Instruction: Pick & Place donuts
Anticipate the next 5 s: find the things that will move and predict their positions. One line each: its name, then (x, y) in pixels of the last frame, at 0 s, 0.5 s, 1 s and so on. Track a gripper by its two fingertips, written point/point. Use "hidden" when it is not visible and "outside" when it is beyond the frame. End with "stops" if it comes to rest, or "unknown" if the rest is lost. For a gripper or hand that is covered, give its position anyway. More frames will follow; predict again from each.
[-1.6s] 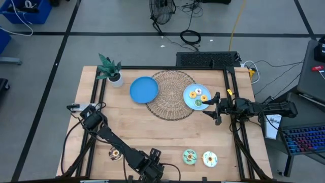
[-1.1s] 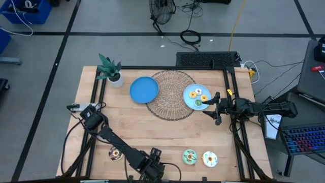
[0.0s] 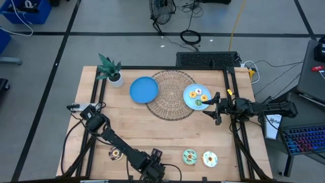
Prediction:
small orange donut: hidden hidden hidden (193, 104) (200, 83) (204, 75) (200, 84) (192, 94) (190, 97) (190, 98) (191, 100)
robot's left gripper: (158, 164)/(155, 172) (159, 164)/(157, 169) (174, 140)/(172, 144) (195, 104)/(195, 109) (201, 78)/(202, 84) (205, 71)/(207, 76) (199, 82)/(201, 86) (192, 92)/(194, 96) (191, 96)/(192, 100) stops

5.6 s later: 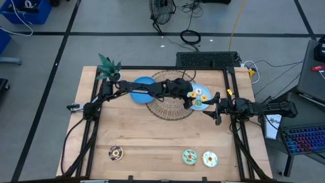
robot's left gripper: (193, 91)/(196, 98) (190, 79)/(192, 87) (175, 75)/(178, 84) (152, 95)/(155, 103) (143, 118)/(141, 127) (129, 146)/(128, 155) (117, 151)/(116, 161) (114, 152)/(113, 162) (115, 155)/(115, 165) (116, 154)/(115, 164) (115, 157)/(115, 161)

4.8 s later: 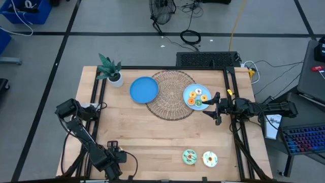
chocolate frosted donut: hidden hidden hidden hidden hidden hidden (175, 109) (180, 92) (179, 74) (168, 61) (152, 64)
robot's left gripper: (115, 155)/(115, 163) (115, 158)/(115, 160) (121, 154)/(121, 156) (131, 144)/(130, 146) (137, 133)/(137, 135) (156, 124)/(156, 126) (174, 111)/(175, 113) (181, 96)/(182, 98) (180, 77)/(181, 79) (169, 60)/(170, 62) (150, 62)/(151, 63)

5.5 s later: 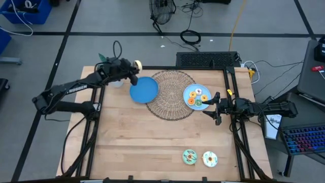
chocolate frosted donut: (137, 67) (142, 76) (145, 82) (145, 82) stops
robot's left gripper: (139, 68)/(140, 69) (145, 79)/(146, 81) (146, 83)/(147, 84) (144, 84)/(145, 85) (144, 84)/(145, 85) (146, 85)/(147, 86) (145, 84)/(148, 86) (144, 76)/(150, 82) (132, 73)/(133, 84) (121, 77)/(124, 86) (128, 88)/(129, 98)

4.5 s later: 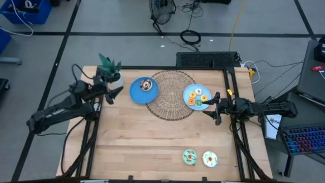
robot's left gripper: (121, 77)/(124, 86) (128, 88)/(129, 98) (130, 96)/(131, 106) stops
robot's right gripper: (202, 111)/(202, 104) (202, 111)/(202, 104) (202, 111)/(202, 104) (202, 111)/(202, 104) (204, 110)/(203, 104) (199, 115)/(198, 108) (197, 150)/(201, 143) (207, 162)/(214, 158) (205, 161)/(212, 157) (210, 157)/(218, 154) (210, 160)/(217, 157)

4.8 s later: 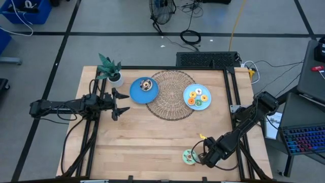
white frosted donut: hidden hidden (210, 159) (210, 159) (210, 159) (210, 159) (207, 156) (196, 139) (185, 123) (175, 109) (174, 104)
robot's right gripper: (208, 160)/(216, 157) (209, 161)/(216, 158) (209, 161)/(216, 158) (210, 158)/(218, 156) (211, 159)/(218, 156) (212, 158)/(218, 156) (211, 156)/(212, 155) (205, 145)/(206, 145) (192, 120)/(193, 119) (177, 101)/(177, 100) (176, 93)/(176, 92)

